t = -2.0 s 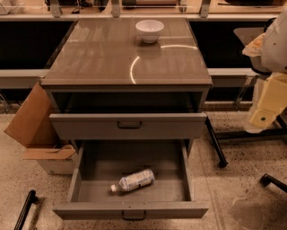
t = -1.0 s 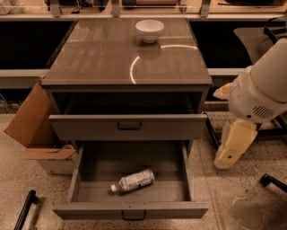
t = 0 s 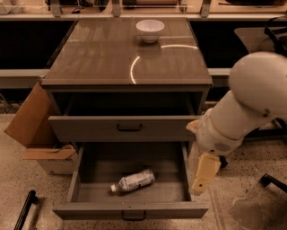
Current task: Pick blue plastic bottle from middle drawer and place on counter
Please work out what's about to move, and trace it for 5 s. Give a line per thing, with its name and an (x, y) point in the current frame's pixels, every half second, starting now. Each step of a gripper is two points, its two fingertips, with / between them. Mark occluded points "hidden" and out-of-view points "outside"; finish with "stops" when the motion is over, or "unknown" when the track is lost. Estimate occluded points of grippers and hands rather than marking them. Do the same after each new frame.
robot gripper with yellow fingers: (196, 194)/(191, 189) (177, 205)/(174, 199) (160, 211)/(158, 205) (160, 208)/(158, 202) (160, 199)/(157, 193) (155, 196)/(153, 189) (150, 195)/(148, 188) (145, 196)/(143, 185) (142, 198)/(139, 181) (139, 195)/(135, 177) (143, 191)/(138, 172)

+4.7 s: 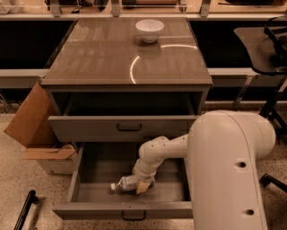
clear plastic bottle with blue label: (134, 182) (139, 179) (144, 176) (150, 170) (158, 162) (166, 152) (172, 132) (178, 111) (179, 98) (178, 82) (170, 63)
robot gripper with yellow fingers: (139, 194)/(134, 175) (145, 190)/(140, 171) (152, 186)/(146, 166) (159, 181)/(152, 161) (167, 172)/(160, 152) (174, 163)/(166, 142) (182, 143)/(172, 122) (188, 122)/(177, 101) (190, 109)/(178, 88) (188, 94)/(177, 72) (180, 75)/(169, 52)

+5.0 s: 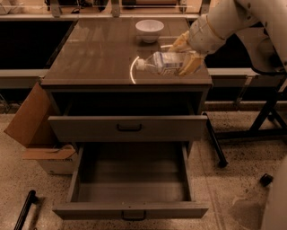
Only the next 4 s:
clear plastic bottle with blue label: (170, 63) (156, 59) (150, 56) (147, 54) (144, 52) (144, 52) (144, 53) (144, 54) (142, 57)
robot gripper with yellow fingers: (180, 75)/(169, 52) (163, 71)/(156, 49) (153, 67)/(150, 48) (148, 65)/(147, 47) (143, 62)/(144, 46) (140, 61)/(143, 46) (140, 60)/(144, 45) (141, 58)/(145, 44) (144, 56)/(148, 44)

